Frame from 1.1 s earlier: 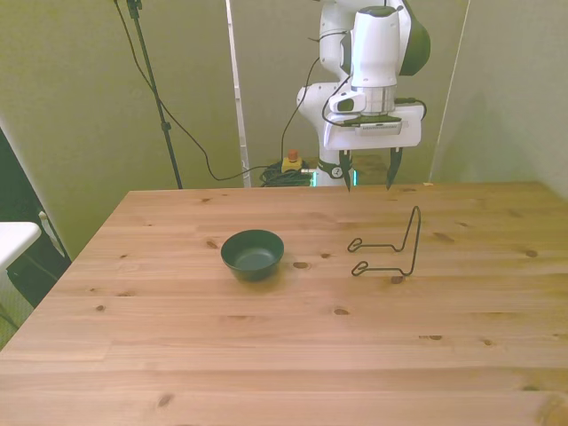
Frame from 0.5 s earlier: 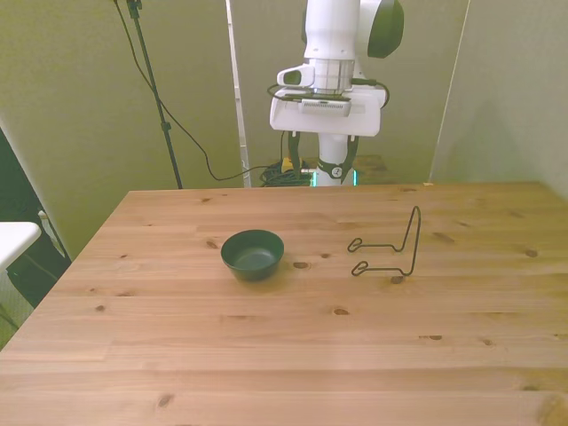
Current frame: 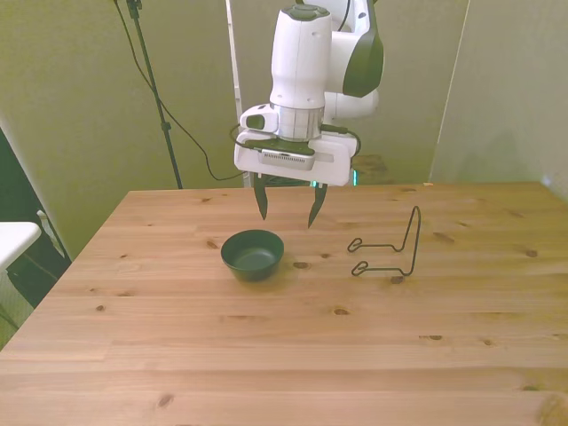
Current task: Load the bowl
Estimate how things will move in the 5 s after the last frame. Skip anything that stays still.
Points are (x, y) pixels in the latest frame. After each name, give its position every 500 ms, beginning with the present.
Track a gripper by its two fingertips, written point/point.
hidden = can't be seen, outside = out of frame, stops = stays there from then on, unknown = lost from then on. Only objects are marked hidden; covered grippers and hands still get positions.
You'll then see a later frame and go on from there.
dark green bowl: (252, 256) (252, 256) (252, 256) (252, 256) (253, 256) (255, 256) (261, 253) (286, 238) (314, 221) (346, 197) (378, 173)
gripper: (270, 210)/(310, 217) (269, 235)/(309, 243) (268, 249)/(306, 259) (271, 251)/(309, 261) (269, 255)/(307, 266) (272, 257)/(300, 266) (283, 261)/(296, 264) (294, 263)/(295, 263) (345, 208)/(345, 208) (391, 132)/(391, 132) (402, 155)/(402, 155)

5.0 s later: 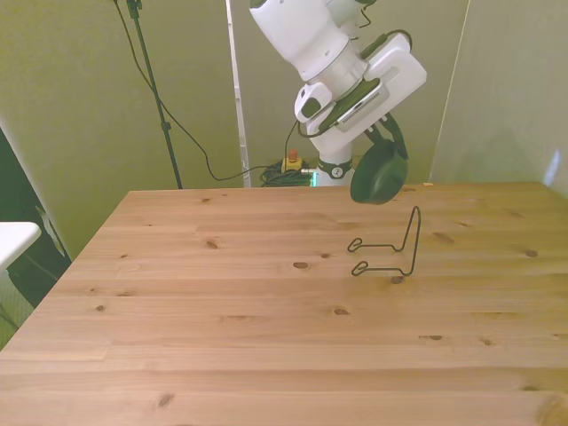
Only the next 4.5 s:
dark green bowl: (378, 173) (376, 195) (377, 212) (381, 225) (385, 229) (386, 232) (387, 236) stops
gripper: (402, 155)/(402, 155) (389, 183)/(389, 183) (396, 190)/(396, 190) (403, 206)/(403, 206) (402, 212)/(402, 212) (408, 205)/(408, 205) (406, 216)/(406, 216) (407, 219)/(407, 219) (410, 222)/(410, 222) (409, 223)/(409, 223)

